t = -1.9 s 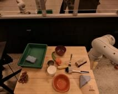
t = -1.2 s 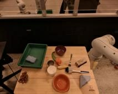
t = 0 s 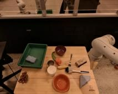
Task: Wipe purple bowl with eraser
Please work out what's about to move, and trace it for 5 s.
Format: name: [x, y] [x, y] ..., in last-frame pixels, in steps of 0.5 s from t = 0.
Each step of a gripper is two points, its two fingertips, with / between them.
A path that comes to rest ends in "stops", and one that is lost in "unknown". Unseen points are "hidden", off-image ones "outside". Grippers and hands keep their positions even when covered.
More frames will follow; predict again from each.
robot's right gripper: [91, 68]/[87, 55] [91, 68]/[87, 55] [91, 68]/[87, 55] [91, 68]/[87, 55] [91, 68]/[87, 55] [91, 69]/[86, 55] [90, 68]/[84, 56] [89, 68]/[82, 56] [88, 68]/[81, 57] [87, 68]/[80, 57] [86, 69]/[79, 58]

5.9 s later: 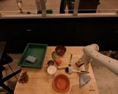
wooden block eraser: [81, 63] [81, 63] [81, 63] [81, 63] [81, 63] [81, 62] [80, 62] [80, 61] [80, 60] [80, 60] [79, 59]
robot's right gripper: [85, 70]/[79, 60] [85, 70]/[79, 60] [86, 69]/[79, 59] [86, 67]/[78, 58] [86, 66]/[78, 57] [86, 66]/[78, 58] [84, 65]/[79, 60] [82, 63]/[82, 62] [82, 63]/[82, 62] [84, 63]/[83, 62] [84, 62]/[84, 62]

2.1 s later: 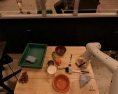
wooden block eraser: [81, 63] [81, 62] [80, 61] [80, 61] [80, 60] [80, 60] [79, 59] [79, 58] [79, 58] [79, 57] [78, 57]
robot's right gripper: [86, 66]/[78, 57] [86, 67]/[78, 58] [83, 65]/[80, 60] [82, 63]/[82, 62] [82, 63]/[82, 62] [84, 63]/[83, 62] [84, 61]/[84, 61] [86, 60]/[85, 59] [85, 58]/[84, 57] [83, 56]/[82, 56] [80, 55]/[80, 54]

